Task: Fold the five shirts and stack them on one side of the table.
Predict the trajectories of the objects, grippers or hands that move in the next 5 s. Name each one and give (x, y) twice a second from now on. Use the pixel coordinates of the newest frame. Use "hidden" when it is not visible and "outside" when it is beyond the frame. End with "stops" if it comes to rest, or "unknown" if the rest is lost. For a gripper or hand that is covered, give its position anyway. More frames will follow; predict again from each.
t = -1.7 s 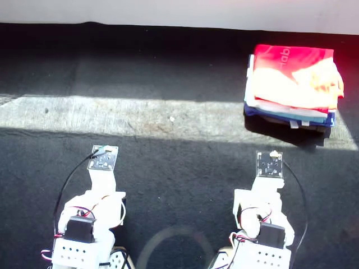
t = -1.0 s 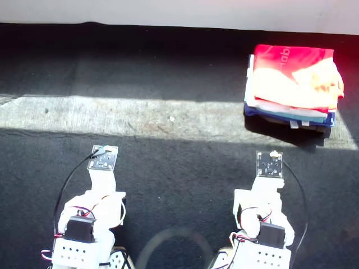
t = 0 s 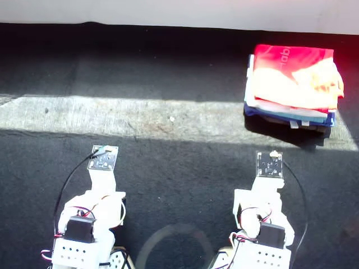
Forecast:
red shirt: (296, 77) (296, 77) (296, 77) (296, 77) (296, 77) (296, 77) (296, 77) (301, 79) (322, 86) (344, 94) (338, 86)

